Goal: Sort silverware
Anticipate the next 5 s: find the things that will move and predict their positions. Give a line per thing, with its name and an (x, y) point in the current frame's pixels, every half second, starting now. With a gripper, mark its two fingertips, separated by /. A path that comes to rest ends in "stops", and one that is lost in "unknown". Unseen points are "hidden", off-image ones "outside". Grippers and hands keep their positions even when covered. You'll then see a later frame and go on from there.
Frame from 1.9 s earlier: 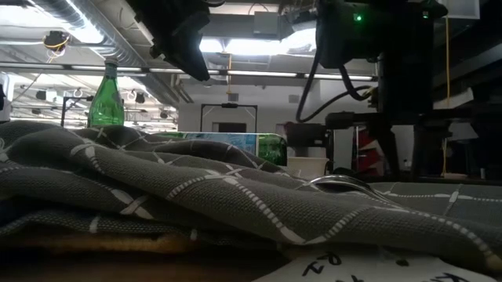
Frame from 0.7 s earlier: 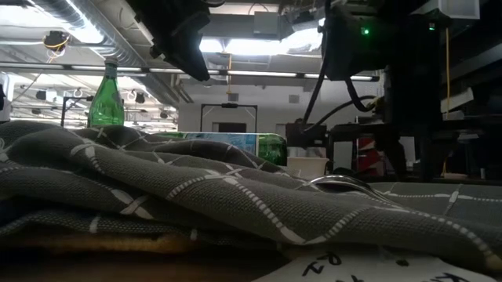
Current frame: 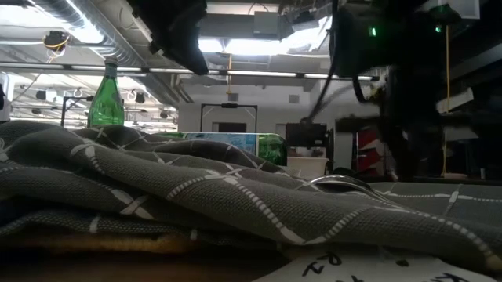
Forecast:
metal spoon: hidden (363, 121) (287, 100) hidden hidden hidden hidden hidden hidden hidden hidden
robot's left gripper: (202, 74)/(206, 73) (170, 48)/(173, 45) (147, 63)/(151, 57) (176, 66)/(179, 59) (180, 71)/(183, 64) stops
robot's right gripper: (402, 183)/(403, 183) (362, 122)/(362, 122) (286, 101)/(287, 101) (263, 124)/(263, 124) (250, 151)/(250, 151) (252, 166)/(252, 166) (252, 166)/(252, 164) (270, 142)/(271, 139) (314, 151)/(318, 151) (313, 170)/(319, 170) (312, 176)/(317, 177)

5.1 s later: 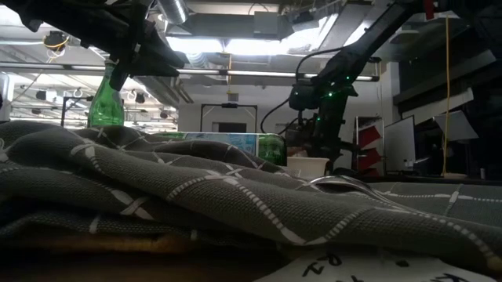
metal table knife: hidden hidden hidden hidden hidden hidden (285, 129) (250, 120) (242, 136) hidden hidden
robot's left gripper: (179, 73)/(183, 66) (179, 73)/(182, 67) (179, 73)/(182, 67) (179, 73)/(182, 67) (179, 73)/(183, 67) (179, 73)/(183, 67) (179, 73)/(182, 67) (179, 72)/(183, 66) (170, 39)/(171, 32) (146, 16)/(145, 8) (131, 32)/(130, 26)
robot's right gripper: (312, 176)/(317, 177) (308, 183)/(314, 184) (320, 188)/(324, 188) (323, 188)/(326, 188) (327, 177)/(329, 177) (326, 164)/(328, 164) (284, 122)/(286, 123) (240, 113)/(241, 113) (239, 151)/(239, 151) (239, 158)/(239, 158) (238, 158)/(238, 158)

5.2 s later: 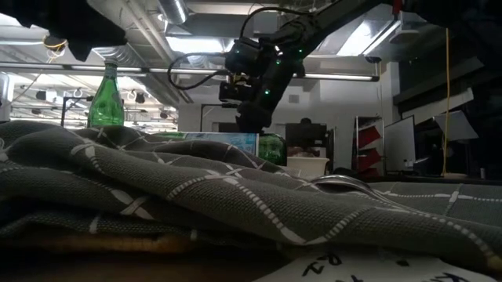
robot's left gripper: (127, 41)/(125, 35) (125, 45)/(123, 39) (133, 49)/(131, 44) (130, 71)/(129, 69) (134, 72)/(133, 71) (138, 82)/(138, 81) (138, 87)/(138, 87) stops
robot's right gripper: (233, 155)/(233, 155) (248, 135)/(248, 136) (281, 98)/(282, 99) (305, 106)/(307, 106) (324, 127)/(327, 126) (341, 170)/(345, 168) (330, 172)/(335, 171) (338, 181)/(343, 179) (343, 191)/(348, 189) (344, 191)/(344, 191) (338, 177)/(339, 176)

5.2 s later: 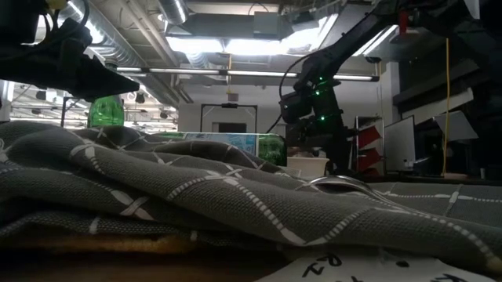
robot's right gripper: (345, 173)/(345, 172) (339, 174)/(343, 172) (345, 186)/(351, 183) (343, 182)/(348, 180) (346, 175)/(351, 175) (330, 145)/(335, 146) (337, 168)/(343, 168) (336, 173)/(342, 172) (337, 173)/(343, 173) (339, 181)/(345, 180) (339, 188)/(345, 186)

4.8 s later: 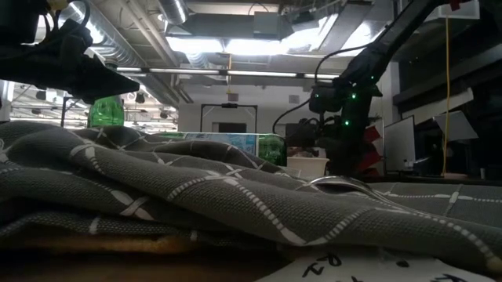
robot's right gripper: (337, 182)/(343, 181) (339, 190)/(345, 189) (342, 190)/(343, 190) (342, 184)/(345, 184) (343, 181)/(345, 180) (327, 152)/(329, 151) (275, 122)/(277, 123) (249, 132)/(249, 132) (250, 156)/(251, 156) (251, 156)/(252, 156) (266, 151)/(266, 150)

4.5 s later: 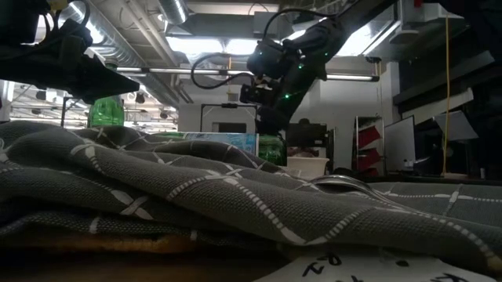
robot's right gripper: (251, 156)/(252, 156) (266, 151)/(266, 150) (301, 143)/(303, 143) (308, 154)/(310, 154) (309, 172)/(310, 171) (310, 181)/(311, 180) (315, 187)/(316, 186) (317, 188)/(318, 188) (324, 187)/(324, 186) (333, 182)/(334, 182) (339, 177)/(340, 177)

